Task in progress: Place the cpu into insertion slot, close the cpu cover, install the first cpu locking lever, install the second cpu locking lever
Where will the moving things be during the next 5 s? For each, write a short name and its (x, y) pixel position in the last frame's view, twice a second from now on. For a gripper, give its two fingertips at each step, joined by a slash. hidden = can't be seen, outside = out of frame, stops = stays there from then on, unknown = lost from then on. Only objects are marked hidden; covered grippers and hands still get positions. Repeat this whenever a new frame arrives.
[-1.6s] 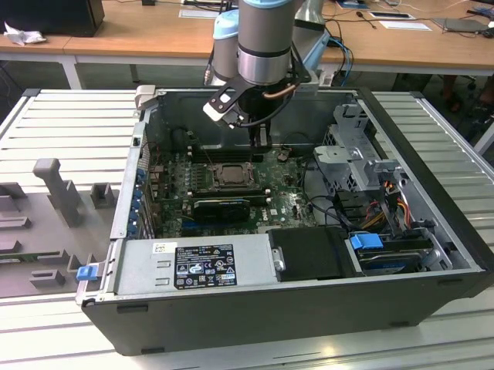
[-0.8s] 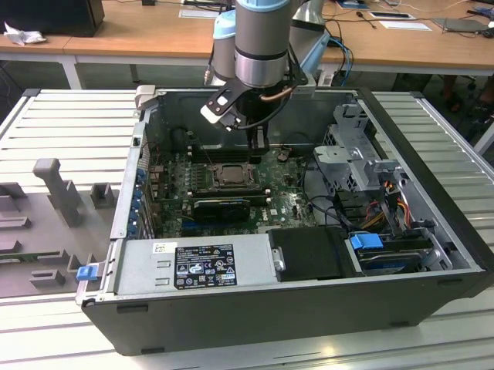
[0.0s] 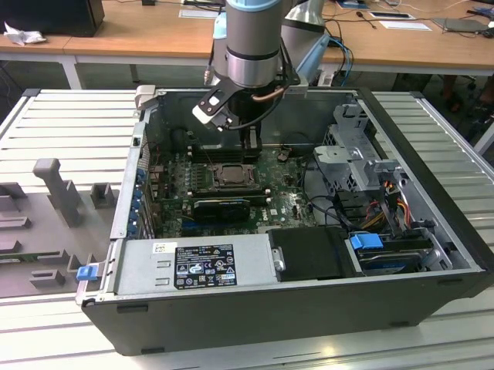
metal cpu locking lever: (245, 172) (243, 172) (240, 173) (238, 174) (237, 174) (236, 175) (234, 176) (233, 179) stops
gripper: (247, 164)/(247, 164) (242, 166)/(242, 166) (238, 166)/(238, 166) (236, 166)/(236, 166) (234, 166)/(234, 166) (234, 166)/(234, 166) (232, 167)/(232, 166) (232, 164)/(232, 164) (232, 160)/(232, 160) stops

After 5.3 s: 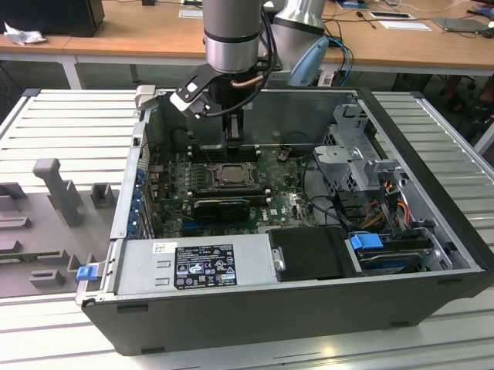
gripper: (233, 156)/(233, 155) (233, 154)/(233, 154) (233, 152)/(233, 152) (233, 151)/(233, 151) (233, 149)/(233, 149) (233, 145)/(233, 145) (233, 143)/(233, 143) (233, 142)/(233, 142) (233, 140)/(233, 140) (234, 138)/(234, 137) (234, 135)/(233, 135)

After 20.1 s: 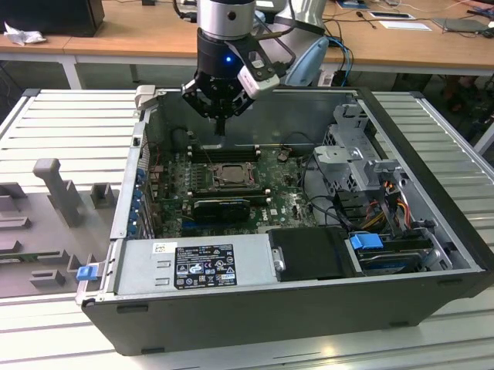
gripper: (219, 135)/(219, 135) (218, 135)/(217, 135) (216, 134)/(216, 134) (215, 134)/(214, 134) (213, 134)/(213, 134) (213, 134)/(212, 134) (210, 134)/(210, 134) (203, 135)/(203, 135) (202, 142)/(201, 142) (198, 145)/(198, 145) (195, 146)/(194, 146)

